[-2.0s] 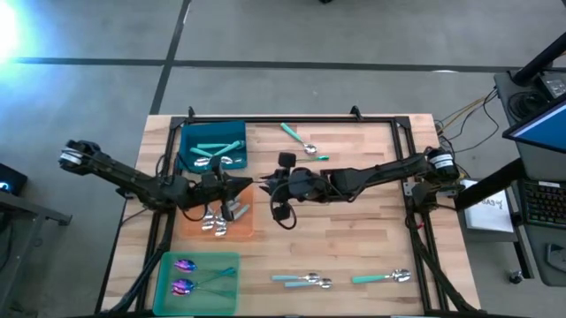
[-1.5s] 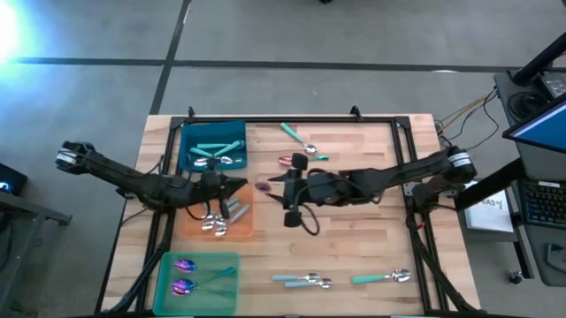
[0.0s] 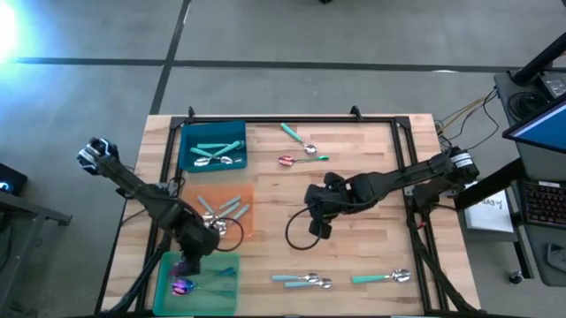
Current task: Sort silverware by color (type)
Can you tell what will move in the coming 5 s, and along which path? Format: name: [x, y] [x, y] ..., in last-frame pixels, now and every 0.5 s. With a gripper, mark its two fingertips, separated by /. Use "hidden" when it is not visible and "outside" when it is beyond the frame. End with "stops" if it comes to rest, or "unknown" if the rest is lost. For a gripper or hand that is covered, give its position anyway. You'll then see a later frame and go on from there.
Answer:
teal-handled spoon: [299, 139] [299, 139] [299, 139] [299, 139] [298, 138] [298, 138] [295, 139] [265, 139] [246, 129] [233, 121] [227, 118]
robot's left gripper: [197, 259]/[197, 260] [203, 259]/[202, 265] [235, 225]/[233, 232] [235, 204]/[233, 211] [224, 193]/[223, 200] [220, 185]/[218, 191] [223, 181]/[222, 188] [215, 149]/[218, 155] [220, 137]/[225, 143] [210, 125]/[216, 128] [206, 118]/[212, 121]
robot's right gripper: [312, 211]/[315, 204] [312, 208]/[315, 201] [313, 168]/[316, 162] [301, 144]/[304, 138] [297, 141]/[300, 137] [298, 139]/[300, 137] [296, 140]/[296, 139] [267, 136]/[267, 135] [249, 133]/[250, 132] [237, 114]/[238, 113] [231, 125]/[231, 123]

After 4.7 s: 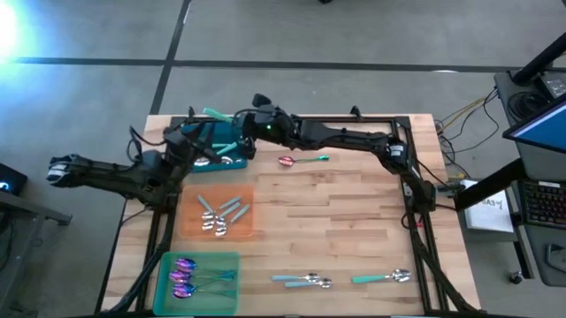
teal-handled spoon: [229, 119] [226, 116] [223, 114] [218, 119] [215, 124] [215, 125] [215, 134] [215, 146] [219, 153] stops
robot's left gripper: [207, 120]/[214, 123] [211, 119]/[217, 123] [214, 122]/[219, 126] [205, 116]/[210, 120] [203, 115]/[208, 120] [205, 117]/[206, 118] [206, 106]/[208, 107] [214, 117]/[216, 118] [219, 139]/[220, 141] [224, 144]/[228, 155] [246, 176]/[247, 186]
robot's right gripper: [233, 120]/[234, 119] [229, 126]/[230, 125] [229, 116]/[229, 115] [223, 117]/[223, 115] [219, 122]/[220, 121] [219, 124]/[219, 122] [232, 108]/[236, 100] [288, 144]/[290, 136] [308, 175]/[310, 168] [309, 214]/[310, 207] [301, 259]/[302, 253]

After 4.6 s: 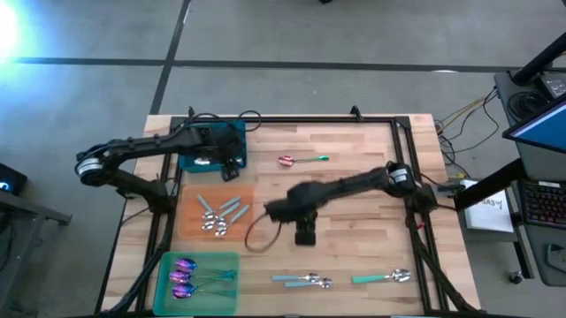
small blue-handled spoon: [308, 284] [308, 284] [308, 284] [308, 284] [309, 279] [311, 271] [301, 235] [282, 188] [261, 161] [255, 155] [255, 150]
robot's left gripper: [230, 151]/[234, 162] [247, 180]/[247, 190] [249, 181]/[248, 192] [250, 175]/[249, 187] [250, 175]/[249, 186] [244, 181]/[242, 193] [253, 191]/[251, 202] [264, 171]/[264, 184] [254, 146]/[257, 159] [254, 146]/[255, 152] [254, 148]/[254, 149]
robot's right gripper: [307, 224]/[308, 218] [302, 267]/[302, 261] [306, 288]/[306, 283] [307, 286]/[307, 281] [309, 289]/[309, 284] [316, 283]/[316, 282] [300, 227]/[300, 226] [286, 181]/[286, 181] [262, 159]/[262, 158] [257, 153]/[257, 153] [256, 152]/[257, 151]

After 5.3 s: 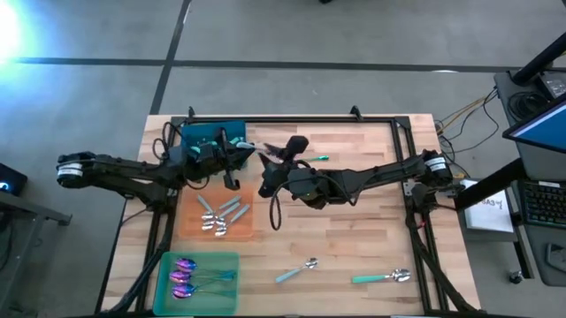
small blue-handled spoon: [256, 148] [254, 170] [218, 184] [215, 198] [226, 208] [229, 212] stops
iridescent spoon: [302, 160] [302, 160] [302, 160] hidden [302, 160] [302, 160] [304, 161] [297, 149] [285, 146] [274, 155] [264, 162]
robot's left gripper: [255, 146]/[255, 147] [266, 165]/[266, 166] [221, 187]/[221, 188] [213, 200]/[213, 202] [213, 198]/[213, 204] [214, 197]/[215, 204] [227, 192]/[228, 199] [257, 186]/[257, 194] [266, 167]/[267, 174] [267, 161]/[268, 168] [268, 162]/[269, 167]
robot's right gripper: [260, 151]/[264, 144] [289, 192]/[294, 182] [312, 184]/[315, 176] [305, 170]/[306, 164] [305, 163]/[306, 157] [301, 163]/[301, 157] [303, 166]/[303, 166] [301, 150]/[301, 150] [267, 146]/[267, 146] [258, 161]/[258, 160] [257, 166]/[257, 166]

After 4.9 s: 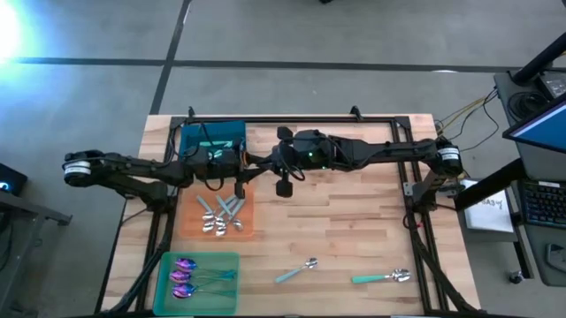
iridescent spoon: [264, 163] [264, 162] [240, 193] [212, 256] [197, 276] [199, 276] [205, 279] [211, 292] stops
robot's left gripper: [268, 160]/[269, 167] [269, 168]/[269, 168] [263, 200]/[263, 200] [214, 272]/[214, 272] [183, 289]/[183, 289] [182, 289]/[182, 290] [190, 286]/[190, 287] [196, 290]/[195, 294] [203, 292]/[199, 304] [208, 287]/[205, 298] [220, 263]/[219, 274]
robot's right gripper: [257, 166]/[257, 166] [261, 167]/[261, 165] [293, 184]/[294, 177] [312, 225]/[313, 218] [314, 246]/[315, 240] [320, 259]/[320, 253] [347, 268]/[348, 261] [366, 280]/[368, 274] [372, 279]/[373, 273] [368, 284]/[368, 277] [367, 281]/[366, 278]

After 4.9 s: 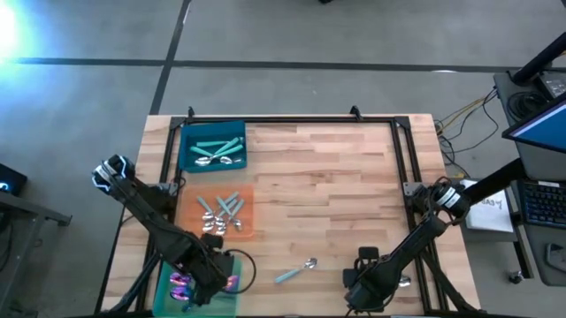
teal-handled spoon: [381, 279] hidden [299, 213] [278, 208] [260, 204] [257, 207] [256, 199] [240, 165] [229, 162] [219, 159] [219, 159]
robot's left gripper: [217, 273]/[214, 285] [244, 243]/[244, 254] [261, 216]/[266, 227] [252, 198]/[261, 207] [251, 195]/[261, 204] [254, 196]/[259, 200] [260, 195]/[261, 197] [242, 159]/[243, 160] [217, 140]/[218, 141] [210, 140]/[212, 144] [215, 144]/[221, 152]
robot's right gripper: [367, 281]/[367, 278] [334, 265]/[334, 262] [291, 206]/[293, 204] [266, 202]/[268, 198] [250, 199]/[251, 195] [247, 203]/[248, 200] [256, 200]/[260, 188] [291, 210]/[296, 198] [301, 242]/[302, 233] [307, 264]/[307, 255] [305, 269]/[304, 261]

